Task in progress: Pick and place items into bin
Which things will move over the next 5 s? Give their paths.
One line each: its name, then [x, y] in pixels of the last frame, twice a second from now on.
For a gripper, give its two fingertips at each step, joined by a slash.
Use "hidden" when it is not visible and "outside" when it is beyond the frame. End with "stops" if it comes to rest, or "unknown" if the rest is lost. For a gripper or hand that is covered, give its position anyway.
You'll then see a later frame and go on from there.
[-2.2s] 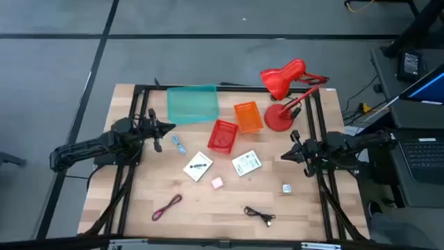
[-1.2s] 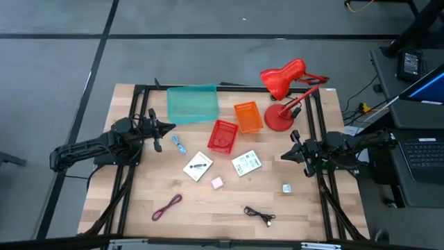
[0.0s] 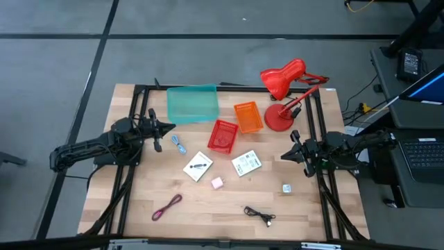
robot's left gripper: [176, 126]/[176, 126] [176, 126]/[176, 126] [176, 126]/[176, 126] [176, 126]/[176, 126] [176, 126]/[176, 126] [176, 125]/[176, 126] [177, 132]/[177, 133] [180, 142]/[180, 142] [184, 144]/[184, 144] [176, 143]/[176, 143] [176, 141]/[177, 147]
robot's right gripper: [281, 157]/[281, 157] [281, 157]/[281, 157] [281, 157]/[281, 157] [281, 157]/[281, 157] [281, 155]/[281, 155] [281, 155]/[281, 155] [281, 154]/[281, 154] [279, 149]/[279, 149] [276, 144]/[276, 144] stops

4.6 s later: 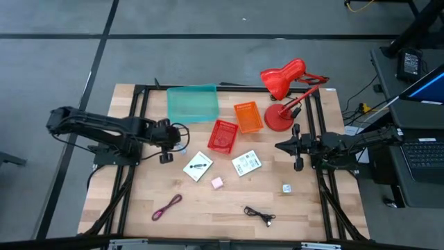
light blue coiled cable: [178, 144] [178, 144] [178, 144] [178, 144] hidden hidden [188, 144] [198, 147] [199, 148] [199, 145] [197, 127]
robot's left gripper: [176, 144]/[176, 145] [176, 141]/[177, 147] [177, 142]/[176, 149] [178, 140]/[177, 146] [179, 143]/[178, 147] [179, 148]/[179, 149] [183, 147]/[183, 147] [197, 147]/[197, 148] [200, 152]/[200, 152] [201, 147]/[201, 148] [197, 128]/[198, 128]

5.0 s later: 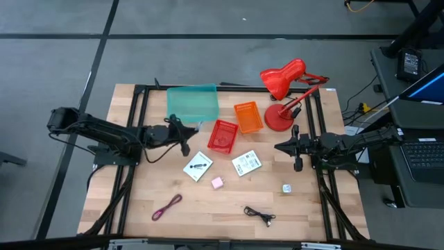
light blue coiled cable: [198, 128] [193, 112] [187, 106] hidden hidden hidden hidden [186, 110] stops
robot's left gripper: [198, 129]/[198, 130] [192, 114]/[192, 115] [183, 102]/[184, 103] [183, 106]/[183, 106] [183, 108]/[184, 109] [182, 107]/[184, 109] [190, 101]/[191, 104] [197, 120]/[197, 120] [200, 141]/[200, 141] [194, 155]/[194, 155] [191, 159]/[191, 159]

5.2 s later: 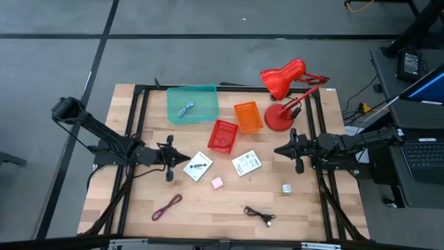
robot's right gripper: [275, 152]/[275, 152] [280, 161]/[280, 161] [282, 170]/[282, 170] [291, 180]/[291, 180] [294, 188]/[294, 188] [295, 197]/[295, 197] [293, 197]/[293, 197] [294, 197]/[293, 195] [291, 196]/[292, 184] stops

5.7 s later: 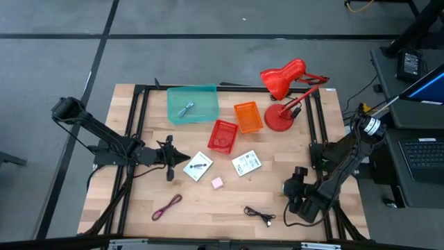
green and white charger cube: [287, 188] hidden hidden [282, 185] [276, 183] [268, 179] [261, 169] [254, 152] [252, 135] [250, 118] [250, 117]
robot's left gripper: [191, 158]/[191, 158] [191, 158]/[191, 159] [191, 158]/[191, 159] [191, 158]/[191, 159] [191, 159]/[191, 159] [191, 162]/[191, 162] [191, 162]/[191, 162] [192, 155]/[192, 155] [193, 147]/[193, 147] stops
robot's right gripper: [286, 193]/[288, 181] [285, 194]/[286, 183] [286, 195]/[286, 189] [282, 193]/[282, 187] [273, 187]/[274, 181] [265, 183]/[265, 177] [258, 174]/[259, 168] [251, 151]/[254, 146] [245, 129]/[249, 125] [249, 118]/[253, 116] [247, 118]/[251, 115]

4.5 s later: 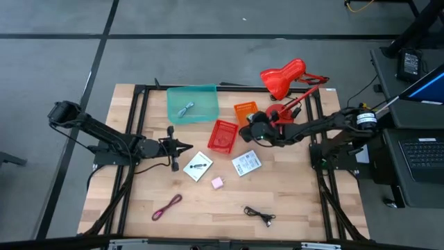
robot's left gripper: [193, 146]/[193, 147] [193, 147]/[193, 147] [193, 147]/[193, 147] [193, 147]/[193, 147] [193, 147]/[193, 147] [193, 147]/[193, 147] [193, 151]/[193, 151] [191, 166]/[191, 166] stops
robot's right gripper: [249, 118]/[253, 116] [247, 118]/[251, 115] [247, 118]/[252, 115] [247, 117]/[252, 114] [244, 115]/[252, 110] [240, 125]/[245, 120] [233, 149]/[233, 148] [233, 156]/[233, 156] [233, 161]/[233, 161] stops

